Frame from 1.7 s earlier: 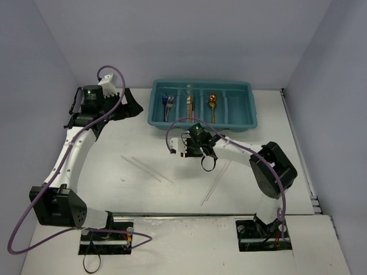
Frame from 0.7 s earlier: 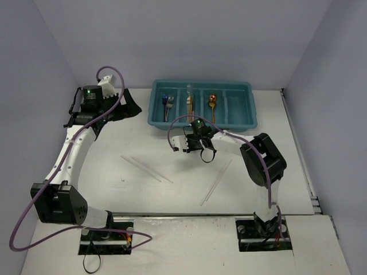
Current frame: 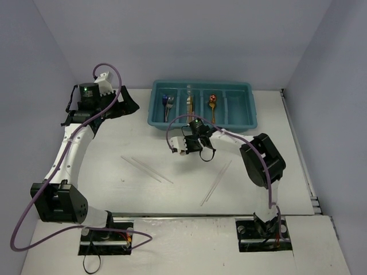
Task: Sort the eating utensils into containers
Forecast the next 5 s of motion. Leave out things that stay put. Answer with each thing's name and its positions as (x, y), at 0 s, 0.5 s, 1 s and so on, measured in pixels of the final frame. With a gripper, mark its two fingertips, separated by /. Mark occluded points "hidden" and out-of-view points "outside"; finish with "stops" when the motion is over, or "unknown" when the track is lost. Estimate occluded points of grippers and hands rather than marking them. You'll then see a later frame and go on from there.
gold spoon: (192, 150) (191, 125) (199, 109) (212, 100) (213, 111) stops
white chopstick: (141, 169) (141, 169) (141, 169) (141, 169) (141, 169) (141, 169) (141, 169) (141, 169) (144, 169) (157, 168) (153, 159)
white chopstick: (153, 170) (153, 170) (153, 170) (153, 170) (153, 170) (153, 170) (153, 170) (153, 170) (153, 171) (161, 171) (157, 160)
robot's left gripper: (122, 110)/(139, 106) (121, 109)/(138, 105) (117, 111)/(135, 106) (115, 117)/(133, 112) (118, 133)/(134, 139) (126, 144)/(123, 159) (137, 151)/(129, 164) (139, 158)/(130, 169) (133, 165)/(131, 167) (138, 162)/(137, 164) (142, 158)/(143, 161)
robot's right gripper: (189, 148)/(189, 146) (180, 151)/(180, 149) (212, 85)/(213, 84) (211, 99)/(212, 99) (206, 101)/(215, 104) (208, 103)/(220, 102) (209, 116)/(222, 114) (211, 115)/(224, 113) (212, 114)/(225, 113) (212, 114)/(225, 113) (213, 111)/(227, 108)

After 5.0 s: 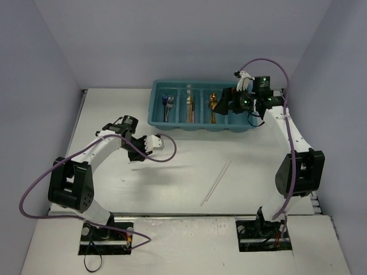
white chopstick: (153, 159) (155, 153) (158, 147) (160, 141) (159, 138) (161, 135) (181, 125) (233, 90) (250, 84) (246, 92) (243, 96)
white chopstick: (157, 159) (158, 152) (160, 145) (161, 138) (160, 135) (162, 132) (182, 124) (233, 89) (250, 83) (246, 91) (243, 95)
robot's left gripper: (143, 158)/(143, 160) (147, 153)/(149, 154) (153, 153)/(156, 154) (155, 154)/(157, 154) (156, 153)/(158, 153) (156, 152)/(159, 153) (150, 149)/(165, 154) (149, 149)/(164, 155) (148, 147)/(163, 153) (148, 145)/(163, 150) (147, 140)/(163, 145)
robot's right gripper: (213, 110)/(227, 108) (207, 125)/(219, 126) (176, 133)/(187, 133) (159, 134)/(170, 133) (156, 137)/(161, 137) (155, 137)/(156, 137) (173, 133)/(174, 133) (232, 87)/(233, 87) (247, 88)/(248, 88) (242, 90)/(244, 90) (238, 101)/(239, 101)

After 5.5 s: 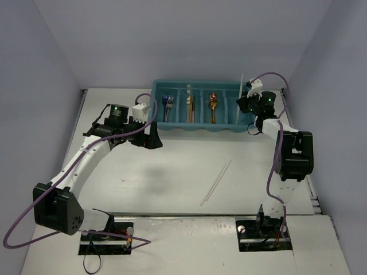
white chopstick: (240, 99) (239, 98) (239, 98) (236, 106) (235, 111) stops
white chopstick: (240, 99) (239, 98) (239, 98) (238, 106) (237, 111) stops
white chopstick: (213, 184) (213, 184) (213, 184) (213, 184) (213, 184) (213, 184) (213, 184) (213, 184) (210, 181) (203, 177) (200, 173)
white chopstick: (218, 180) (218, 180) (218, 180) (218, 180) (218, 180) (218, 180) (218, 180) (218, 180) (215, 178) (207, 173) (204, 169)
robot's left gripper: (147, 140)/(163, 145) (147, 139)/(163, 144) (147, 140)/(163, 144) (147, 139)/(162, 144) (146, 139)/(161, 143) (167, 151)/(183, 163) (198, 171)/(213, 186) (200, 179)/(216, 191) (204, 182)/(208, 185) (200, 179)/(202, 180) (194, 174)/(196, 176)
robot's right gripper: (238, 101)/(239, 101) (238, 100)/(239, 100) (237, 103)/(238, 102) (235, 106)/(239, 106) (234, 102)/(240, 102) (256, 101)/(265, 99) (274, 128)/(282, 130) (272, 133)/(279, 136) (272, 134)/(279, 136) (267, 133)/(273, 135) (261, 131)/(269, 133)

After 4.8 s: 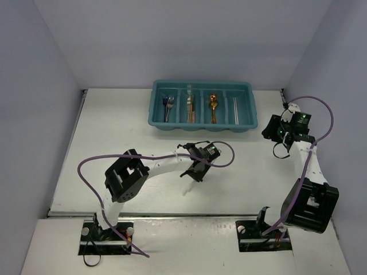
white chopstick: (200, 176) (200, 166) (201, 148) (202, 142) (205, 138) (212, 121) (212, 127) (212, 147) (209, 149) stops
white chopstick: (204, 172) (204, 163) (205, 146) (206, 140) (208, 136) (213, 121) (214, 127) (213, 147) (211, 149) stops
robot's left gripper: (195, 177)/(197, 179) (195, 169)/(197, 171) (194, 151)/(196, 153) (195, 148)/(198, 149) (189, 143)/(200, 149) (155, 137)/(172, 145) (141, 134)/(159, 139) stops
robot's right gripper: (263, 132)/(270, 134) (254, 129)/(264, 132) (228, 129)/(236, 131) (207, 126)/(214, 128) (202, 127)/(203, 127) (206, 112)/(207, 111) (201, 133)/(202, 131) (203, 145)/(204, 143) (203, 140)/(204, 139) (202, 146)/(204, 144) (202, 145)/(203, 144)

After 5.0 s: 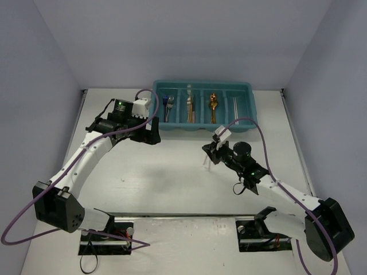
white chopstick: (209, 151) (192, 152) (184, 155) (184, 155) (184, 155) (184, 155) (184, 155) (185, 156) (185, 157) (186, 158) (201, 140)
white chopstick: (210, 152) (226, 124) (235, 113) (235, 109) (235, 105) (236, 110) stops
robot's left gripper: (141, 135)/(160, 139) (142, 136)/(160, 140) (141, 137)/(159, 142) (142, 141)/(160, 147) (142, 144)/(159, 149) (142, 145)/(160, 149) (131, 136)/(150, 138) (113, 126)/(133, 124) (113, 128)/(132, 126) stops
robot's right gripper: (202, 146)/(203, 145) (220, 118)/(221, 117) (228, 111)/(229, 111) (235, 86)/(236, 86) (231, 102)/(236, 100) (229, 90)/(234, 87) (193, 151)/(194, 147) (190, 163)/(191, 159) (186, 159)/(187, 156) (190, 161)/(190, 159) (185, 155)/(186, 154)

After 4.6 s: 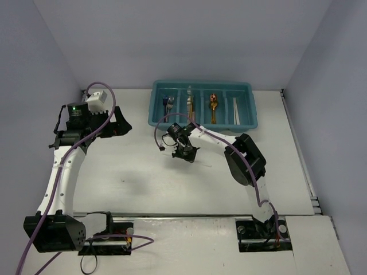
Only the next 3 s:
white chopstick: (187, 160) (206, 133) (225, 106) (235, 98) (236, 107) (236, 111) (236, 111)
robot's left gripper: (111, 128)/(131, 126) (110, 128)/(129, 125) (110, 126)/(129, 121) (105, 125)/(125, 120) (104, 125)/(124, 120) (98, 119)/(120, 117) (95, 137)/(117, 138)
robot's right gripper: (191, 162)/(192, 161) (185, 144)/(185, 142) (238, 90)/(240, 89) (235, 102)/(236, 102) (232, 115)/(237, 116) (239, 86)/(252, 83) (243, 125)/(263, 121)

